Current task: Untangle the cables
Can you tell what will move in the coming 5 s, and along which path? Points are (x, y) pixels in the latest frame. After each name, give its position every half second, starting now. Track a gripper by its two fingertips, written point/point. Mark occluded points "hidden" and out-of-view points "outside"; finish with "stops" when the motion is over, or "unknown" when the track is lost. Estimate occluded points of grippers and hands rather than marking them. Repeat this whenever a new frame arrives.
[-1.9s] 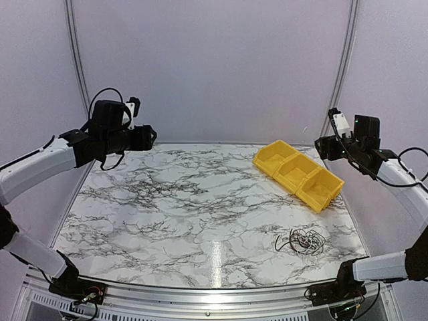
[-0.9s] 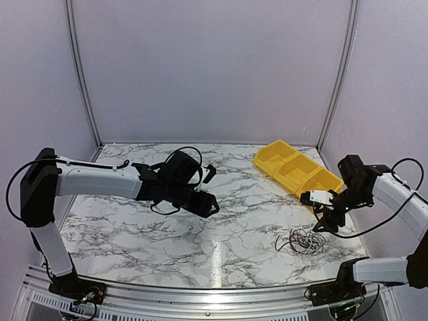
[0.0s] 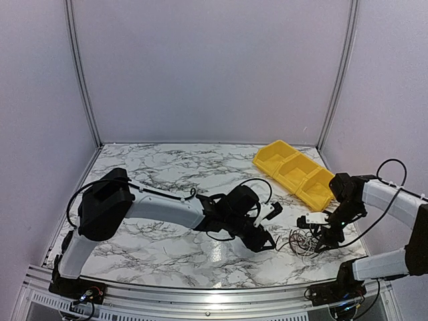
dark brown cable: (292, 242) (289, 241) (262, 234) (236, 204) (213, 177) (203, 173) (234, 182) (240, 186) (239, 186) (263, 164) (276, 150)
thin dark red cable: (306, 241) (306, 241) (295, 242) (288, 241) (283, 240) stops
white cable: (306, 245) (306, 245) (296, 246) (289, 247) (284, 246) stops
white cable: (304, 244) (304, 244) (295, 245) (288, 246) (284, 244) stops
dark green cable: (308, 242) (307, 242) (298, 244) (293, 244) (290, 244) stops
dark green cable: (306, 241) (306, 241) (296, 243) (291, 242) (287, 241) stops
robot's left gripper: (266, 238)/(274, 247) (275, 239)/(276, 239) (241, 222)/(241, 222) (216, 210)/(217, 210) (173, 147)/(174, 147) (186, 156)/(186, 156) (216, 161)/(216, 161) (225, 160)/(225, 160) (218, 157)/(226, 159) (204, 172)/(217, 174) (202, 175)/(214, 177)
robot's right gripper: (316, 251)/(314, 235) (312, 242)/(311, 228) (284, 238)/(280, 219) (275, 242)/(274, 231) (277, 244)/(276, 236) (258, 175)/(259, 156) (233, 183)/(232, 165) (229, 176)/(230, 171) (232, 169)/(232, 169) (262, 147)/(262, 146) (276, 134)/(276, 134)

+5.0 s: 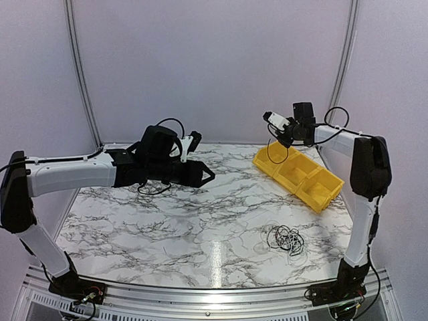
robot's left gripper: (202, 175)/(214, 177) (202, 178)/(214, 179) (201, 186)/(213, 188) (202, 189)/(213, 191) (203, 189)/(215, 191) (204, 189)/(216, 191) (204, 190)/(216, 192) (207, 194)/(218, 196) stops
robot's right gripper: (276, 133)/(276, 133) (276, 136)/(276, 135) (276, 147)/(276, 145) (283, 147)/(285, 142) (284, 136)/(289, 127) (264, 141)/(268, 134) (272, 141)/(273, 141) (279, 150)/(284, 144) (290, 155)/(294, 147) (290, 218)/(290, 212) (284, 230)/(285, 225)

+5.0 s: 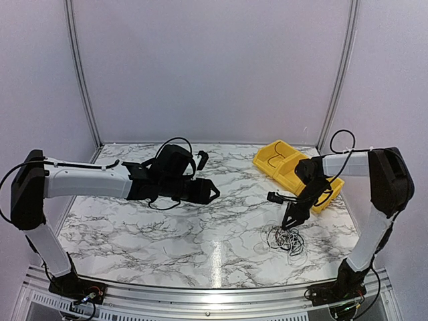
thin dark red cable: (282, 237) (280, 231) (261, 210) (233, 213) (233, 210) (236, 190) (257, 84) (268, 85) (280, 113) (287, 139) (283, 147)
white cable: (284, 243) (284, 242) (269, 226) (245, 233) stops
white cable: (283, 241) (281, 239) (263, 222) (235, 231) (232, 232) (229, 233) stops
dark green cable: (290, 241) (289, 239) (272, 224) (244, 230) (241, 231) (239, 231) stops
dark green cable: (287, 239) (285, 235) (267, 219) (238, 225) (236, 226) (232, 227) stops
robot's left gripper: (206, 193)/(219, 194) (206, 193)/(219, 195) (213, 188)/(226, 192) (218, 188)/(231, 190) (219, 190)/(231, 189) (241, 194)/(245, 193) (233, 213)/(238, 213) (222, 201)/(230, 201) (200, 172)/(212, 170) (184, 170)/(196, 169) (180, 180)/(192, 177)
robot's right gripper: (283, 228)/(284, 224) (282, 223)/(282, 223) (259, 195)/(259, 195) (230, 192)/(230, 192) (229, 184)/(229, 184) (233, 160)/(233, 160) (270, 52)/(270, 52) (273, 61)/(273, 61) (278, 100)/(278, 100) (285, 131)/(285, 131) (281, 136)/(281, 136)

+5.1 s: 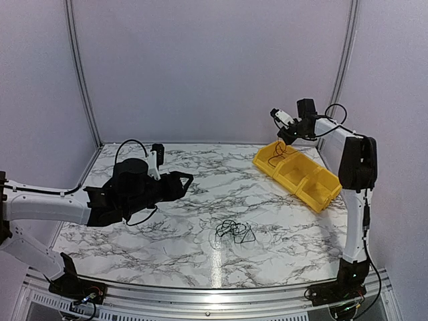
white cable: (243, 235) (243, 235) (243, 235) (243, 235) (243, 235) (243, 235) (242, 230) (235, 211) (228, 186) (229, 110) (230, 96)
white cable: (228, 235) (228, 235) (228, 235) (228, 235) (228, 235) (228, 235) (228, 234) (224, 229) (222, 225) (223, 220) (223, 218)
dark green cable: (238, 231) (238, 231) (238, 231) (238, 231) (238, 231) (238, 231) (237, 230) (231, 225) (227, 214) (218, 180) (222, 187)
dark green cable: (231, 229) (231, 229) (231, 229) (231, 229) (231, 229) (231, 229) (231, 228) (225, 224) (222, 221) (223, 216) (222, 214)
robot's left gripper: (180, 180)/(192, 177) (181, 182)/(193, 179) (183, 179)/(195, 177) (189, 192)/(204, 193) (169, 177)/(197, 175) (137, 195)/(165, 190) (174, 196)/(196, 197) (217, 198)/(235, 204) (223, 201)/(233, 203) (230, 216)/(236, 218) (220, 216)/(228, 219)
robot's right gripper: (278, 136)/(278, 136) (271, 139)/(271, 139) (279, 144)/(284, 139) (277, 158)/(279, 150) (273, 225)/(271, 216) (261, 229)/(259, 217) (254, 221)/(254, 221) (242, 187)/(242, 187) (238, 168)/(238, 168) (248, 60)/(248, 60) (248, 72)/(248, 72)

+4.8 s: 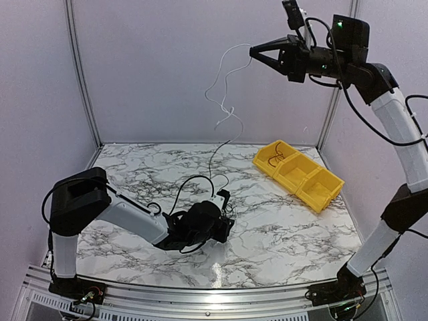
white cable: (227, 89) (235, 108) (234, 119) (235, 114) (235, 121) (229, 150) (217, 149) (248, 109) (278, 143) (299, 156) (297, 168)
dark green cable: (221, 185) (222, 192) (221, 203) (221, 213) (221, 220) stops
robot's left gripper: (227, 220)/(233, 222) (208, 207)/(220, 211) (220, 181)/(233, 187) (224, 206)/(224, 206) (209, 196)/(226, 204) (203, 133)/(226, 136) (203, 138)/(218, 138) (188, 179)/(202, 181) (178, 174)/(195, 174) (176, 181)/(193, 181) (174, 183)/(191, 182)
robot's right gripper: (251, 52)/(251, 52) (249, 78)/(249, 78) (248, 89)/(248, 89) (258, 51)/(258, 51) (248, 95)/(248, 95) (240, 126)/(240, 126) (237, 127)/(237, 127) (271, 72)/(271, 72) (289, 125)/(289, 125) (309, 137)/(309, 137) (305, 160)/(305, 160)

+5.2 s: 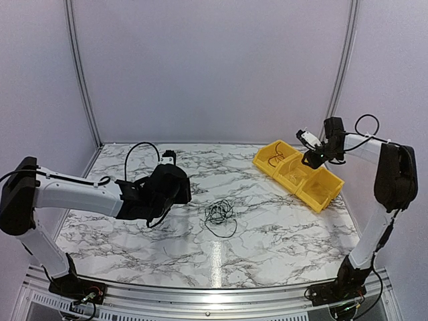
white cable: (225, 213) (225, 213) (225, 213) (226, 212) (229, 204) (229, 192) (236, 179) (246, 116) (271, 86) (282, 127) (300, 144)
dark green cable: (219, 211) (219, 211) (219, 211) (219, 211) (219, 211) (221, 209) (226, 205) stops
robot's left gripper: (171, 183)/(189, 183) (177, 183)/(195, 185) (196, 181)/(213, 182) (177, 186)/(202, 183) (192, 189)/(212, 190) (219, 187)/(238, 193) (223, 193)/(230, 194) (217, 210)/(221, 211) (215, 210)/(221, 212) (213, 183)/(238, 189) (218, 163)/(244, 170)
robot's right gripper: (303, 162)/(307, 158) (307, 142)/(314, 136) (261, 180)/(262, 172) (252, 210)/(249, 198) (247, 183)/(247, 183) (243, 176)/(243, 176) (250, 161)/(250, 161) (264, 85)/(264, 85) (290, 49)/(290, 49) (296, 109)/(296, 109) (312, 128)/(312, 128)

